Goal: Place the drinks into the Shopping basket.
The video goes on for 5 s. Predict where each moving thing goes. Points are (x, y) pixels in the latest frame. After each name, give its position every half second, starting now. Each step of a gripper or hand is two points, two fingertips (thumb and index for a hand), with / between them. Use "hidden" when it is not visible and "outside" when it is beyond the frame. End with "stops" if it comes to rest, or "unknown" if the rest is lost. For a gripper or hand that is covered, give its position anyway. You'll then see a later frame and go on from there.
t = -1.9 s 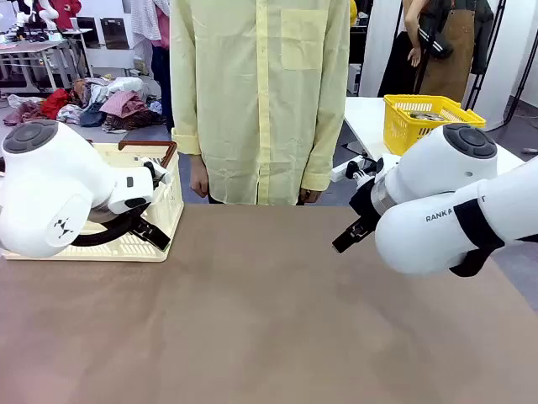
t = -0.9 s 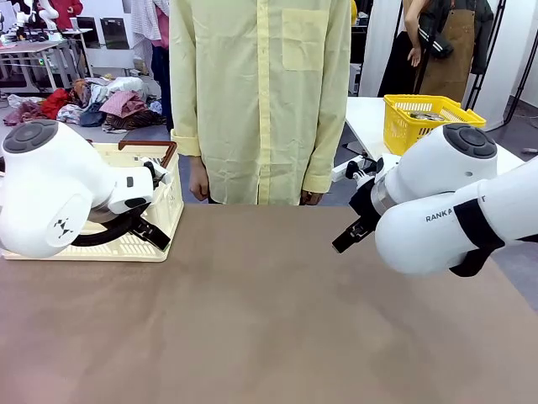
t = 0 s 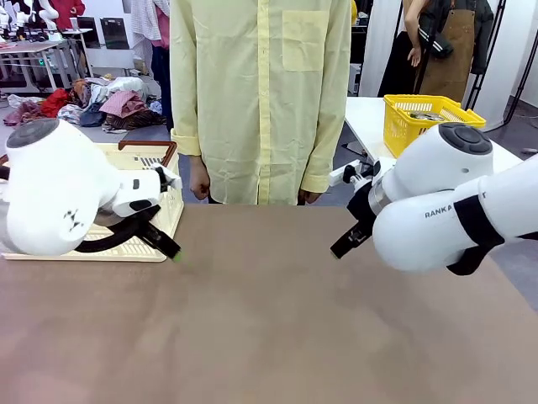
green soda can: (411, 132) (411, 132) (411, 132) (411, 132) (411, 128) (412, 116) (413, 104) (417, 105) (376, 229) (375, 251) (374, 269)
hand on the left: (206, 194)/(202, 199) (206, 194)/(202, 199) (206, 194)/(202, 198) (224, 198)/(219, 202) (240, 201)/(234, 205) (244, 201)/(237, 205) (248, 201)/(241, 205) (223, 198)/(218, 202) (202, 183)/(198, 186) stops
hand on the right: (301, 200)/(307, 203) (301, 200)/(307, 202) (307, 198)/(315, 200) (321, 178)/(326, 179) (344, 152)/(348, 152) (377, 125)/(385, 122) (410, 98)/(421, 92) (407, 92)/(434, 92) (367, 215)/(395, 224) (361, 231)/(398, 241) (361, 225)/(392, 234)
robot's left gripper: (174, 257)/(149, 239) (157, 270)/(140, 270) outside/(9, 194) outside outside stops
robot's right gripper: (373, 241)/(344, 260) (376, 266)/(355, 264) (529, 228)/outside outside stops

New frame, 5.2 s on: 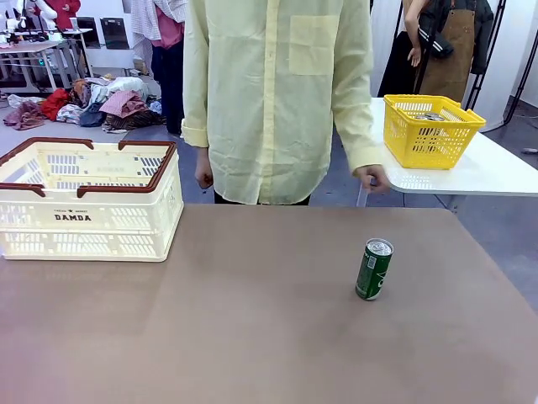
green and white soda can: (425, 133) (425, 133) (425, 133) (425, 133) (425, 133) hidden hidden hidden hidden (425, 82) (374, 114)
hand on the left: (209, 184)/(205, 188) (222, 188)/(218, 192) (227, 184)/(223, 189) (221, 186)/(216, 190) (217, 189)/(212, 193) (222, 194)/(217, 198) (240, 199)/(234, 203) (238, 198)/(233, 202) (231, 197)/(226, 201) (226, 196)/(221, 200) (218, 193)/(214, 197)
hand on the right: (367, 188)/(376, 191) (324, 189)/(329, 192) (328, 202)/(333, 205) (325, 196)/(330, 199) (321, 190)/(326, 194) (319, 182)/(323, 185) outside outside outside (416, 74)/(435, 69) (367, 101)/(385, 108)
robot's right gripper: outside outside outside (449, 228)/(417, 202) (436, 232)/(396, 236) (439, 231)/(398, 236) (441, 241)/(392, 241) (433, 247)/(384, 244) (416, 266)/(371, 262) (410, 270)/(369, 266) (402, 272)/(375, 270)

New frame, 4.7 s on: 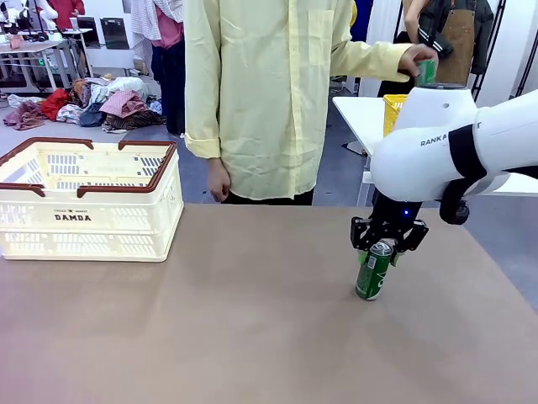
green soda can: (374, 269) (392, 272) (476, 313) (536, 341) (536, 334) (534, 322) (530, 308) (530, 308) (530, 308) (515, 290) (440, 247)
green and white soda can: (425, 82) (340, 135) (319, 168) (315, 220) (310, 274) (300, 274) (282, 270) (265, 270) (249, 270) (242, 270) (242, 270)
hand on the left: (224, 196)/(219, 200) (214, 191)/(210, 195) (208, 188)/(205, 192) (204, 180)/(201, 183) (200, 169)/(198, 173) (199, 169)/(196, 174) (200, 174)/(197, 179) (209, 179)/(206, 183) (218, 184)/(214, 188) (225, 187)/(221, 191) (227, 185)/(223, 189)
hand on the right: (416, 74)/(435, 69) (333, 120)/(352, 134) (312, 159)/(332, 177) (303, 221)/(329, 237) (292, 281)/(327, 295) (282, 273)/(318, 287) (279, 250)/(304, 263) (302, 222)/(319, 230) (325, 195)/(334, 198) (327, 194)/(333, 196) (324, 199)/(329, 203)
robot's right gripper: (404, 272)/(373, 269) (412, 273)/(385, 271) outside/(525, 302) outside outside outside outside outside outside outside (496, 246)/(467, 246)

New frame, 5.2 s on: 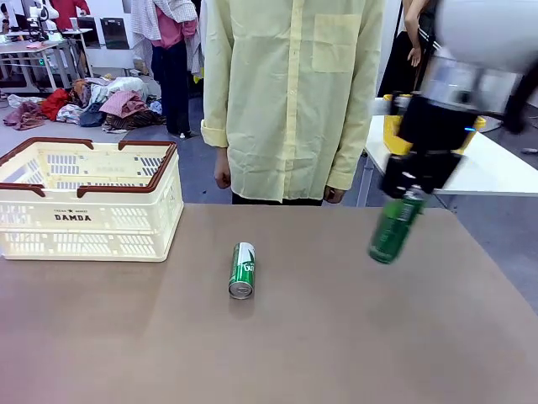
green soda can: (397, 226) (303, 221) (231, 236) (203, 266) (207, 288) (207, 292) stops
hand on the left: (227, 183)/(223, 188) (220, 183)/(216, 188) (214, 183)/(209, 188) outside outside outside outside (210, 192)/(207, 196) stops
hand on the right: (325, 199)/(330, 202) outside (311, 192)/(317, 195) (306, 195)/(312, 198) (305, 196)/(311, 200) (306, 197)/(312, 200) (307, 198)/(313, 201) (313, 191)/(319, 194) (320, 199)/(325, 201) (311, 200)/(317, 202) (312, 201)/(318, 204)
robot's right gripper: (439, 224)/(414, 227) (318, 208)/(298, 217) (235, 223)/(219, 236) (207, 258)/(193, 275) (217, 282)/(204, 300) (219, 278)/(203, 301) (235, 250)/(214, 277) (318, 183)/(299, 180) (449, 181)/(435, 145) outside outside

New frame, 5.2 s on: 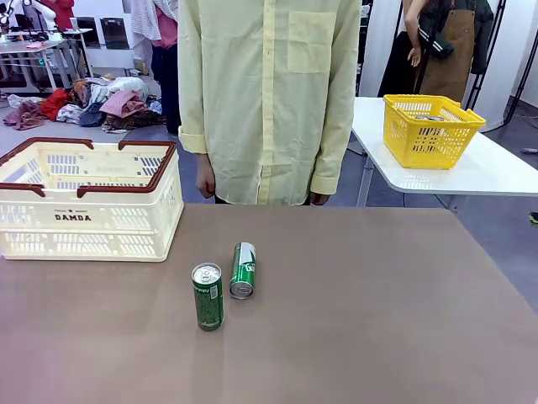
robot's left gripper: outside outside (146, 187)/(107, 210) (200, 248)/(151, 244) (219, 247)/(173, 245) (214, 252)/(167, 250) (234, 285)/(183, 280) (226, 283)/(178, 279) (226, 292)/(181, 288) (230, 299)/(185, 295) (229, 302)/(197, 298)

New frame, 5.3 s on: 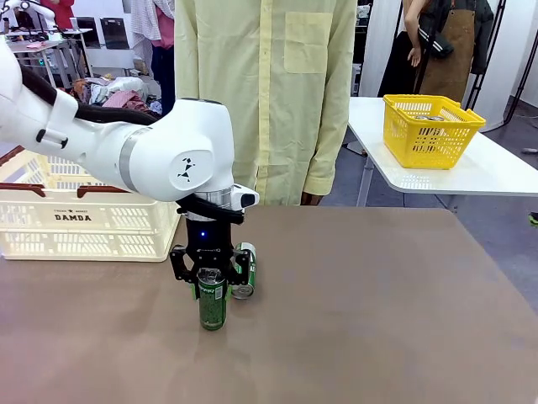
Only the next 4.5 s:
green soda can: (212, 297) (206, 271) (200, 245) (177, 208) (151, 169) (127, 139) (111, 146) (100, 154) (108, 164) (122, 188)
robot's left gripper: (227, 301)/(199, 298) (228, 298)/(200, 295) (220, 246)/(186, 245) (217, 243)/(181, 244) (213, 229)/(178, 231) (138, 127)/(107, 132) (114, 140)/(87, 144) (114, 151)/(88, 155) (125, 164)/(100, 165) (135, 194)/(112, 195)

